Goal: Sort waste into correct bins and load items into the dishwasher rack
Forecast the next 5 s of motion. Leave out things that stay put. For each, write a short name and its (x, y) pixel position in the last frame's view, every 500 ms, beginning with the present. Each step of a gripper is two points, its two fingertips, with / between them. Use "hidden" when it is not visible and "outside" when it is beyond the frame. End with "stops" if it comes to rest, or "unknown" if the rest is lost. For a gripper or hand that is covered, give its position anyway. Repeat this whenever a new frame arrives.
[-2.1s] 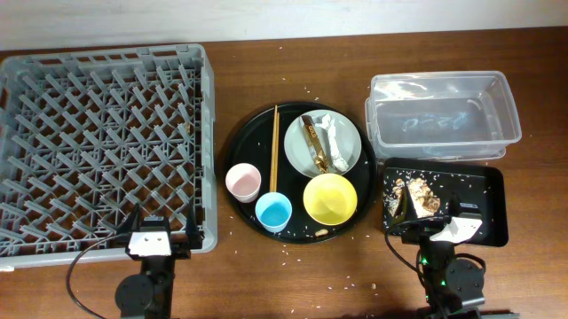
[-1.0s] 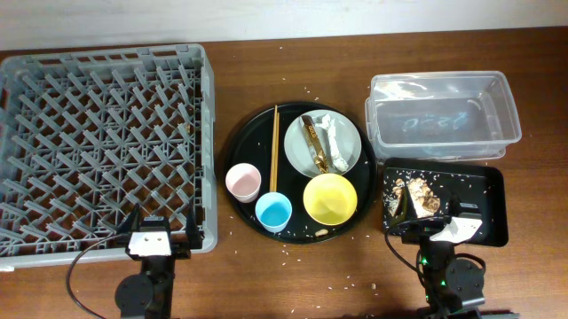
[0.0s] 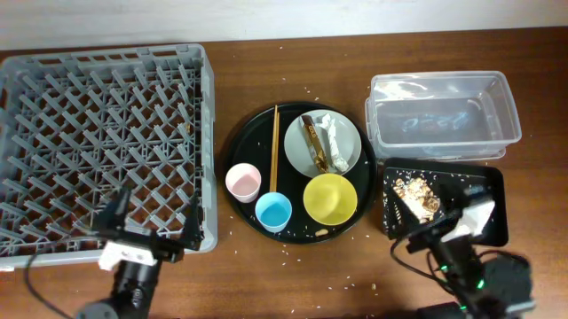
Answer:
brown and gold wrapper: (314, 144) (314, 144) hidden hidden hidden (399, 119) (399, 119) (399, 119) (399, 119) hidden (399, 119)
crumpled white tissue: (334, 144) (334, 144) hidden hidden (335, 147) hidden hidden hidden (414, 129) hidden hidden
blue cup: (273, 212) (273, 212) (273, 212) (273, 212) (273, 212) (273, 212) (276, 209) (279, 205) (279, 180) (277, 176) (266, 181)
robot's left gripper: (133, 178)/(194, 192) (163, 138)/(212, 153) (184, 162)/(228, 174) (184, 162)/(228, 174) (184, 162)/(228, 174) (184, 162)/(228, 174) (184, 162)/(228, 174) (184, 162)/(228, 175) (220, 129)/(241, 147) (279, 176)/(277, 193) (280, 171)/(278, 191)
robot's right gripper: (388, 187)/(433, 175) (334, 160)/(367, 156) (303, 149)/(330, 143) (355, 108)/(356, 108) (327, 117)/(359, 114) (336, 153)/(336, 153) (397, 98)/(423, 109) (269, 219)/(292, 213) (296, 155)/(296, 155) (283, 169)/(283, 169) (281, 175)/(291, 152)

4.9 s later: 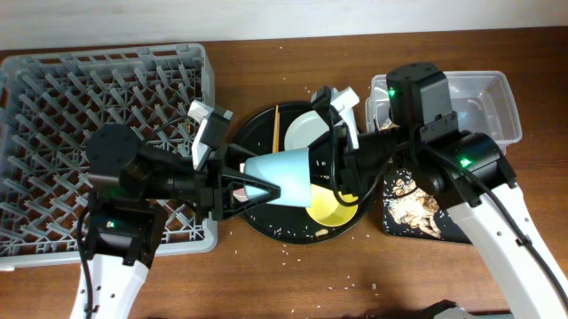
blue cup: (279, 178) (218, 192) (157, 206) (96, 221) hidden hidden (96, 221) (96, 221) hidden (96, 221) hidden
pink cup: (243, 183) (243, 183) (243, 183) (243, 183) (267, 167) (249, 166) (170, 188) (134, 205) (138, 215) stops
robot's left gripper: (280, 173)/(278, 191) (143, 210)/(168, 192) (75, 241)/(87, 214) (88, 236)/(100, 193) (141, 182)/(186, 173) (254, 160)/(251, 175) (239, 176)/(259, 178) (117, 219)/(138, 199) (127, 228)/(148, 207) (135, 229)/(155, 202) (170, 139)/(217, 148)
robot's right gripper: (283, 172)/(284, 169) (333, 156)/(364, 153) (332, 157)/(363, 156) (332, 158)/(364, 157) (248, 189)/(265, 185) (281, 165)/(281, 165) (314, 137)/(339, 123) (314, 169)/(352, 161) (314, 168)/(351, 160) (314, 169)/(352, 161) (299, 165)/(336, 161)

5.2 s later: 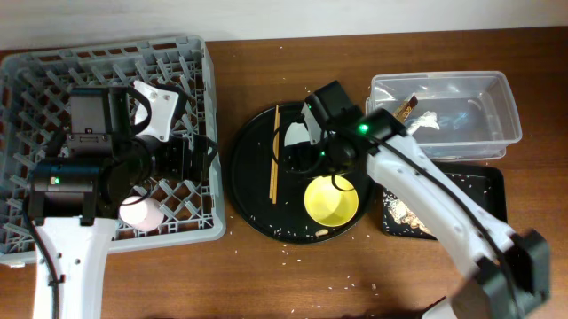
yellow bowl: (330, 199) (330, 199) (330, 199) (328, 201) (307, 201) (233, 175) (172, 155) (161, 152) (156, 159) (176, 172) (195, 196)
robot's left gripper: (168, 138)/(216, 148) (168, 138)/(216, 148) (168, 138)/(216, 148) (275, 131)/(316, 154) (276, 172)/(276, 172) (127, 148)/(127, 148) (139, 159)/(139, 159) (140, 160)/(140, 160) (131, 156)/(131, 156) (159, 180)/(179, 181) (284, 143)/(317, 150)
robot's right gripper: (281, 173)/(318, 165) (421, 179)/(481, 171) (403, 190)/(451, 189) stops

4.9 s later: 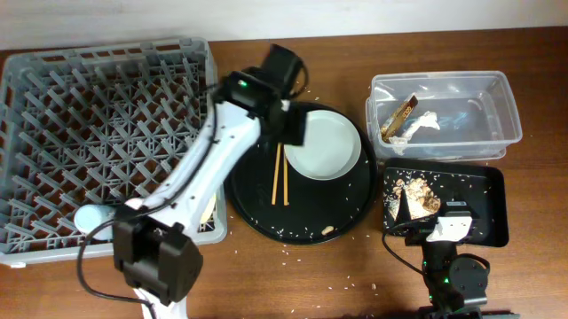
wooden chopstick: (278, 159) (278, 159) (276, 160) (252, 161) (196, 132) (201, 126) stops
wooden chopstick: (286, 159) (286, 159) (286, 159) (283, 161) (283, 161) (283, 161) (235, 141) (203, 128) stops
pale grey plate: (322, 144) (322, 144) (322, 144) (321, 144) (321, 144) (321, 144) (323, 146) (327, 167) (330, 198) (313, 206) (197, 163)
robot's left gripper: (255, 129)/(294, 133) (255, 162)/(275, 166) (266, 175)/(281, 178) (255, 175)/(255, 175) (177, 140)/(212, 138) (285, 193)/(299, 197) (235, 129)/(235, 129) (194, 145)/(239, 143) (308, 183)/(310, 183) (258, 204)/(277, 205) (184, 108)/(184, 108)

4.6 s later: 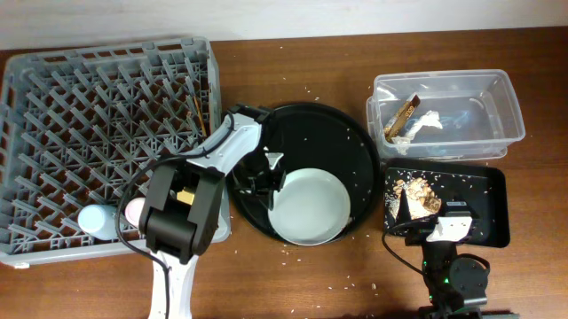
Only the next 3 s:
pale grey plate: (309, 206) (169, 153) hidden hidden hidden hidden (119, 127)
robot's left gripper: (273, 209)/(273, 209) (119, 105)/(119, 105) (61, 133)/(61, 133) (116, 138)/(178, 126) (134, 98)/(203, 111) (141, 205)/(190, 200) (143, 205)/(191, 201)

